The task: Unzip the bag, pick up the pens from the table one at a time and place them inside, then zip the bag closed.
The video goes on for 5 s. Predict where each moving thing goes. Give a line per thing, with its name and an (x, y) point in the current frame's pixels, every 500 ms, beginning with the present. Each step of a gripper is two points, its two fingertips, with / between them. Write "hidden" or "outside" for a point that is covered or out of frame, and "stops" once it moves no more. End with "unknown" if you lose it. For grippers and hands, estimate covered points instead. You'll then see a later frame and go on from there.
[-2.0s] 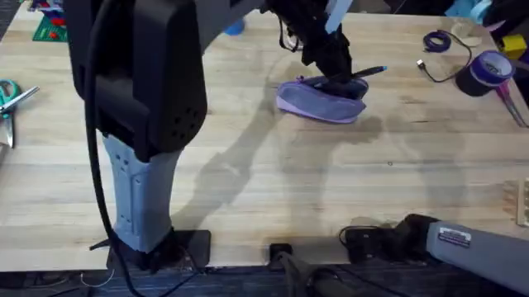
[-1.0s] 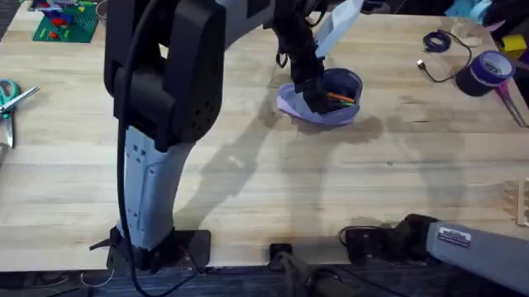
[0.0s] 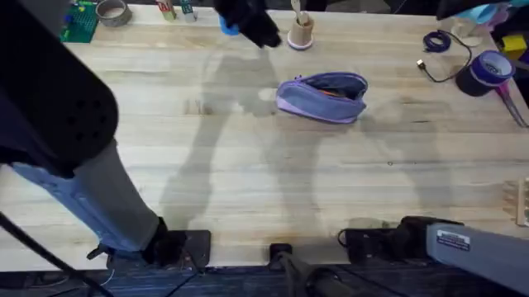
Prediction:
robot's left gripper: (267, 8)/(281, 37) (214, 12)/(233, 40) (214, 28)/(230, 57) stops
robot's right gripper: (445, 13)/(499, 25) outside outside outside (316, 13)/(355, 22) (296, 43)/(335, 49) (282, 67)/(318, 73) (278, 75)/(313, 80) (285, 82)/(304, 84) (290, 84)/(293, 84) (291, 84)/(291, 84)

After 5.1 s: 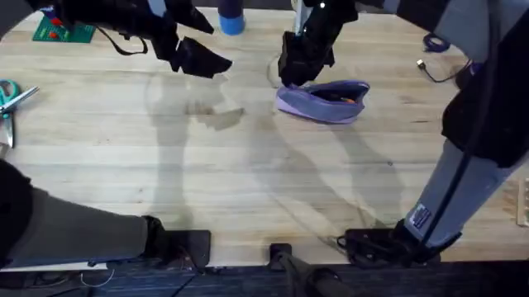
robot's left gripper: (214, 30)/(231, 59) (214, 30)/(231, 59) (214, 28)/(230, 58) (231, 38)/(239, 72) (265, 68)/(266, 97) (288, 71)/(289, 98) (297, 88)/(298, 91) stops
robot's right gripper: (291, 84)/(291, 84) (296, 69)/(296, 69) (297, 70)/(297, 70) (297, 70)/(297, 70) (297, 70)/(297, 70) (297, 70)/(297, 70) (296, 69)/(296, 69) (313, 73)/(313, 73) (352, 78)/(352, 78) (388, 83)/(388, 83) (387, 103)/(387, 103)

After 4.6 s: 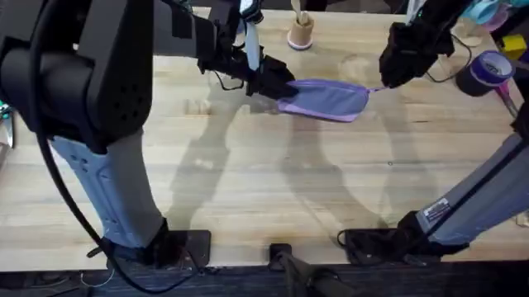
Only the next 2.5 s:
robot's left gripper: (298, 88)/(298, 88) (298, 88)/(298, 89) (298, 89)/(298, 89) (298, 85)/(298, 92) (297, 77)/(298, 103) (273, 59)/(282, 91)
robot's right gripper: (392, 84)/(392, 84) (384, 110)/(384, 110) (400, 92)/(400, 92) (403, 40)/(458, 41) (403, 40)/(458, 41) (397, 40)/(453, 39)

